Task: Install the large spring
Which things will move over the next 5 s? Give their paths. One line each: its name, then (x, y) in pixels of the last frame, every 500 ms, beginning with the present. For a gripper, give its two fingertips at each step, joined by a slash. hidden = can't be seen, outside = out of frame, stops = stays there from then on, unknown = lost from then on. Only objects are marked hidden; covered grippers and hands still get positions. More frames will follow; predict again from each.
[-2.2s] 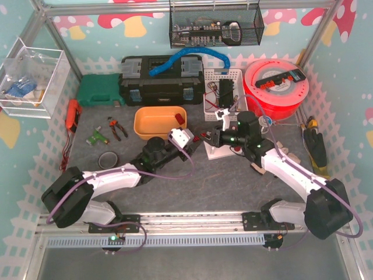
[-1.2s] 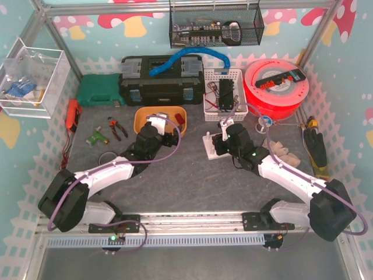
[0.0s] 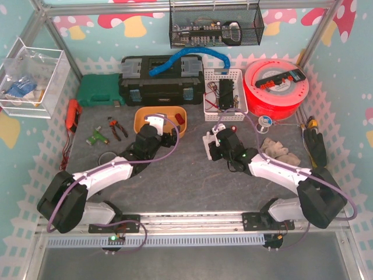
robot's left gripper: (159, 123)/(179, 127) (159, 123)/(179, 127) (155, 122)/(176, 125) (159, 115)/(173, 113) (170, 117)/(178, 115) (173, 119)/(181, 117) (176, 121)/(183, 119) (174, 122)/(180, 120) (172, 121)/(180, 119) (173, 121)/(178, 119) (168, 118)/(173, 117)
robot's right gripper: (210, 144)/(215, 142) (207, 148)/(214, 145) (204, 139)/(220, 134) (215, 126)/(238, 121) (222, 133)/(244, 129) (223, 132)/(246, 128) stops

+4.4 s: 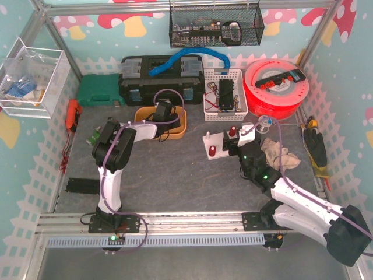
large red spring: hidden hidden (164, 107) (179, 119) (195, 132) (196, 132) (206, 132) hidden hidden hidden hidden
robot's left gripper: (173, 121)/(178, 119) (169, 121)/(174, 119) (163, 110)/(169, 110) (188, 126)/(193, 130) (194, 130)/(198, 135) (194, 130)/(198, 136) (180, 123)/(196, 136) (155, 126)/(175, 131) (145, 127)/(167, 131) stops
robot's right gripper: (225, 131)/(248, 128) (225, 131)/(248, 128) (218, 129)/(240, 125) (200, 125)/(219, 119) (196, 126)/(206, 123) (191, 127)/(197, 126) (203, 126)/(208, 125) (210, 125)/(215, 124) (204, 127)/(210, 125) (204, 128)/(209, 127) (200, 127)/(213, 124)

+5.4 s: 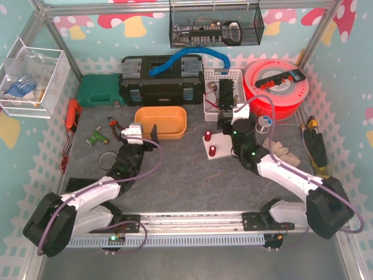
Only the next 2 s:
robot's left gripper: (132, 125)/(155, 125) (112, 132)/(134, 130) (115, 128)/(136, 128) stops
robot's right gripper: (222, 111)/(246, 110) (262, 121)/(285, 124) (263, 128)/(285, 131) (256, 127)/(278, 128) (256, 127)/(278, 128)

